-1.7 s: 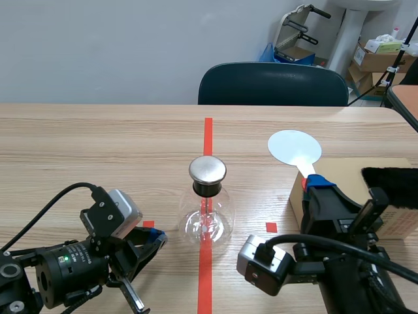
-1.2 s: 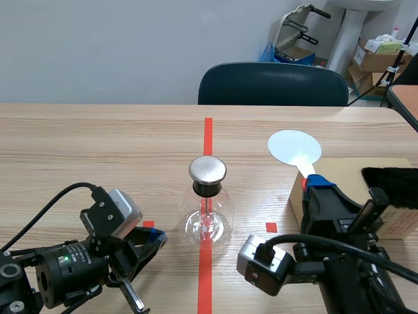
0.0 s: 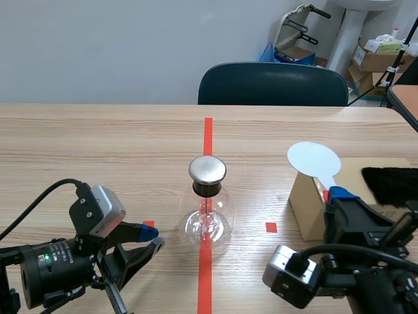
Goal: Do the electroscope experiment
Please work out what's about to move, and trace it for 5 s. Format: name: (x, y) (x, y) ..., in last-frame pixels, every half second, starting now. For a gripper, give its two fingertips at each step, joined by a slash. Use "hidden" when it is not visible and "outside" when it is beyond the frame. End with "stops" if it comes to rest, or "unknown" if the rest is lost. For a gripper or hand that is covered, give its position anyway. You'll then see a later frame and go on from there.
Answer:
white paddle with red-tipped handle: (317, 168) (344, 185) (352, 195) (349, 190) (338, 193) stops
robot's left gripper: (158, 235)/(161, 240) (152, 209)/(171, 244) (142, 189)/(164, 249) (116, 177)/(134, 239) (103, 168)/(122, 227) (105, 171)/(122, 231) (105, 171)/(122, 231) (105, 171)/(122, 231) (105, 171)/(122, 231) (106, 171)/(122, 231) (106, 176)/(122, 236)
robot's right gripper: (331, 197)/(332, 196) (365, 219)/(366, 218) (371, 217)/(371, 216) (368, 218)/(369, 217) (353, 219)/(354, 218) (346, 237)/(371, 197) (345, 239)/(373, 194) stops

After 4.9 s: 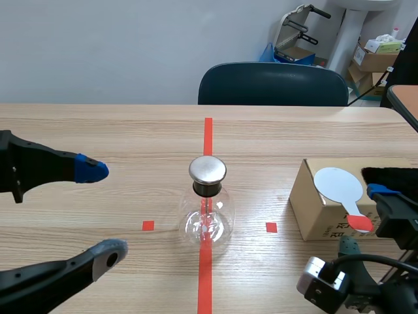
robot's left gripper: (106, 175)/(123, 235) (106, 176)/(122, 236) (106, 185)/(122, 246) (101, 178)/(121, 235) (117, 173)/(141, 226) (94, 115)/(132, 145) (33, 135)/(86, 157) outside/(53, 197) outside/(61, 186) outside/(61, 177) outside/(61, 176)
robot's right gripper: (345, 239)/(373, 194) (345, 239)/(373, 194) (345, 239)/(373, 194) (345, 239)/(373, 194) (345, 256)/(398, 208) (354, 218)/outside (342, 224)/(387, 148) (339, 223)/(371, 144) (303, 236)/(339, 165) (314, 226)/(352, 159) (318, 228)/(355, 161)

